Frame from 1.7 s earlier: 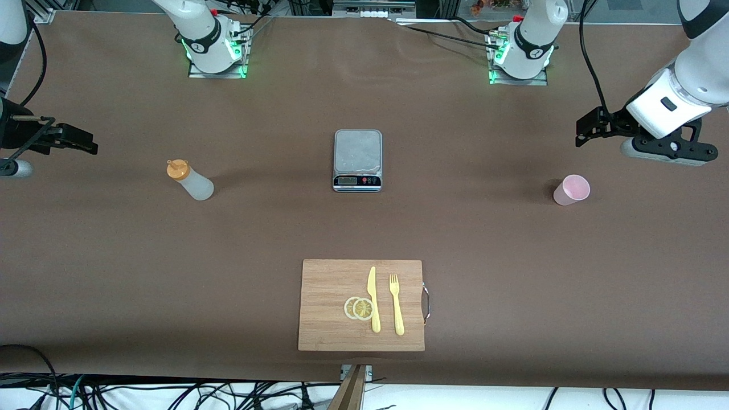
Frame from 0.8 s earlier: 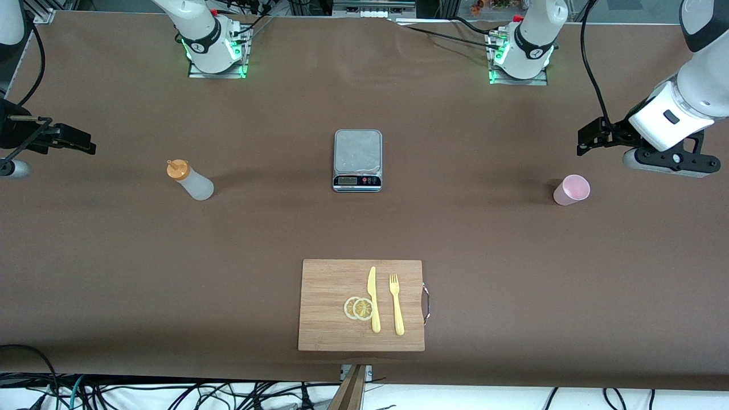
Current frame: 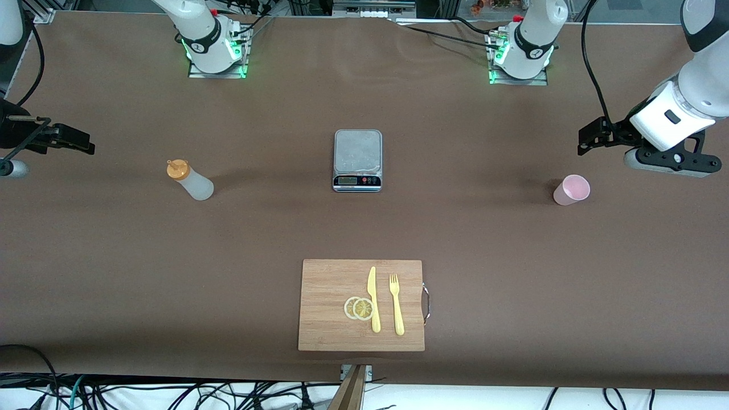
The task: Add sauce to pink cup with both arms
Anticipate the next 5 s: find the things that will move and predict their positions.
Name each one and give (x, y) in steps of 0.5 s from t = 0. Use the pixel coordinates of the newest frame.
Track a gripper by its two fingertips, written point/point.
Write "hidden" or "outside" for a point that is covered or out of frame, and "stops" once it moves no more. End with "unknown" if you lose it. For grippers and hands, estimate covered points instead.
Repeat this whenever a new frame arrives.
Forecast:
robot's left gripper: (581, 150)/(624, 156) (581, 150)/(625, 156) (581, 150)/(625, 156) (581, 150)/(625, 156) (581, 150)/(625, 156) (581, 150)/(625, 156) (581, 149)/(624, 155) (581, 149)/(624, 155) (581, 149)/(624, 155) (602, 166)/(644, 171) (603, 187)/(639, 197)

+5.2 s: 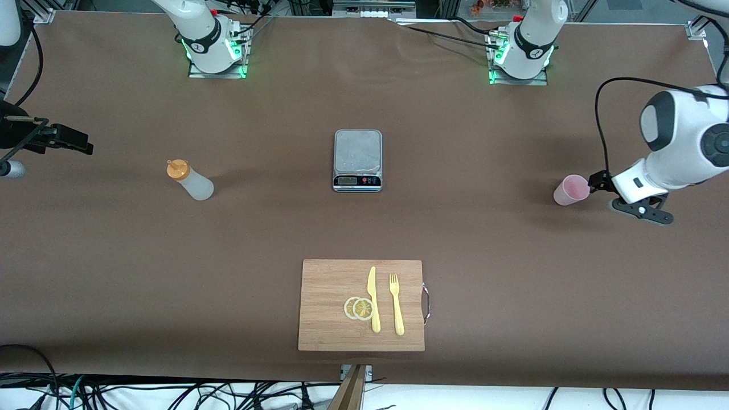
pink cup: (572, 190) (572, 190) (569, 190) (550, 183) (479, 161) (401, 146) (363, 141) stops
robot's left gripper: (594, 189)/(628, 199) (577, 189)/(603, 198) (584, 193)/(589, 195) (570, 188)/(571, 188) (491, 164)/(492, 164) (401, 143)/(402, 143) (376, 141)/(377, 141) (364, 142)/(383, 145) (387, 139)/(421, 142) (458, 124)/(501, 127) (556, 150)/(602, 151)
robot's right gripper: (45, 149)/(89, 150) (45, 149)/(89, 150) (45, 150)/(89, 150) (45, 150)/(89, 150) (43, 150)/(86, 151) (53, 155)/(95, 157) (53, 157)/(95, 158) (49, 159)/(91, 156) (54, 176)/(83, 155) (92, 194)/(100, 164) (128, 196)/(127, 164)

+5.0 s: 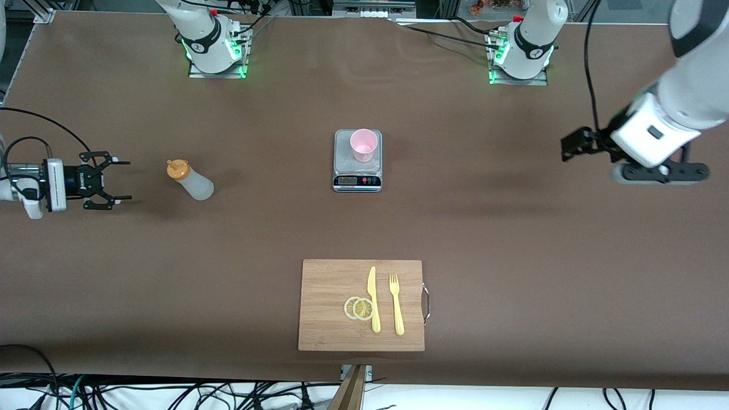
sauce bottle with orange cap: (191, 180) (191, 180) (191, 180) (191, 180) (191, 180) (194, 178) (192, 180) (191, 189) (211, 196) (246, 198) (282, 189)
robot's left gripper: (562, 154)/(607, 155) (575, 150)/(620, 152) (581, 145)/(625, 148) (583, 143)/(627, 146) (583, 142)/(627, 145) (578, 141)/(622, 144) (578, 139)/(622, 142) (581, 135)/(625, 138) stops
robot's right gripper: (131, 196)/(129, 164) (150, 195)/(149, 164) (169, 193)/(169, 164) (181, 191)/(181, 163) (196, 190)/(195, 162) (208, 187)/(207, 163) (209, 183)/(209, 172) (205, 195)/(205, 186) (226, 203)/(225, 194) (260, 207)/(258, 198) (288, 197)/(286, 188)

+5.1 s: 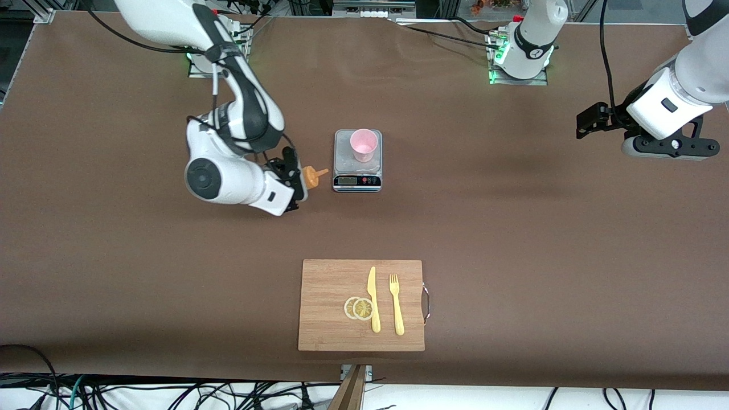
sauce bottle with orange cap: (290, 186) (307, 176) (313, 169) (317, 162) (316, 162) (318, 160) stops
robot's right gripper: (295, 193)/(293, 183) (310, 181)/(309, 172) (316, 176)/(314, 167) (317, 174)/(315, 165) (315, 175)/(313, 166) stops

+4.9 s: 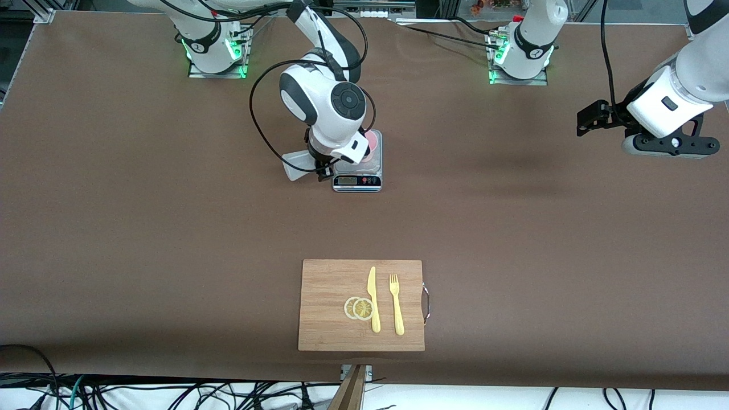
sauce bottle with orange cap: (319, 157) (319, 156) (319, 155) (319, 157) (319, 158) (320, 159) (298, 176) (258, 194) (228, 195) (202, 191) (177, 188)
robot's right gripper: (314, 169)/(311, 161) (315, 168)/(312, 160) (316, 168)/(313, 159) (315, 169)/(312, 160) (318, 170)/(315, 162) (321, 170)/(318, 161) (306, 184)/(302, 175) (269, 206)/(266, 197) (228, 206)/(225, 197) (203, 195)/(200, 186) (195, 189)/(194, 180)

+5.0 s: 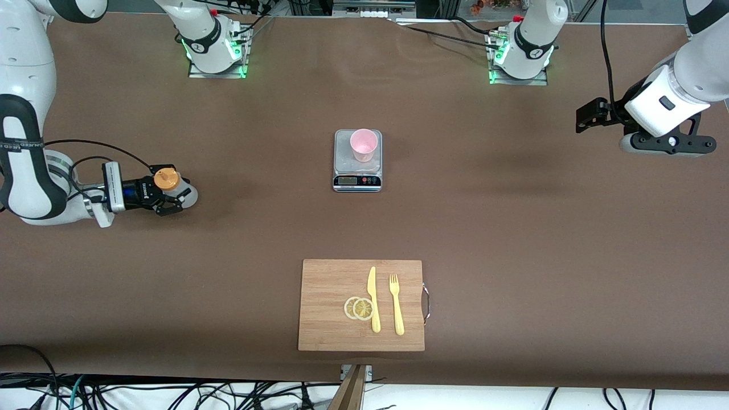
robot's right gripper: (195, 189)/(194, 180) (197, 187)/(196, 178) (197, 188)/(197, 180) (199, 189)/(198, 181) (195, 200)/(194, 175) (180, 208)/(181, 180) (141, 216)/(145, 187) (114, 244)/(121, 210) (133, 272)/(143, 238) (133, 265)/(159, 236) (92, 220)/(130, 194)

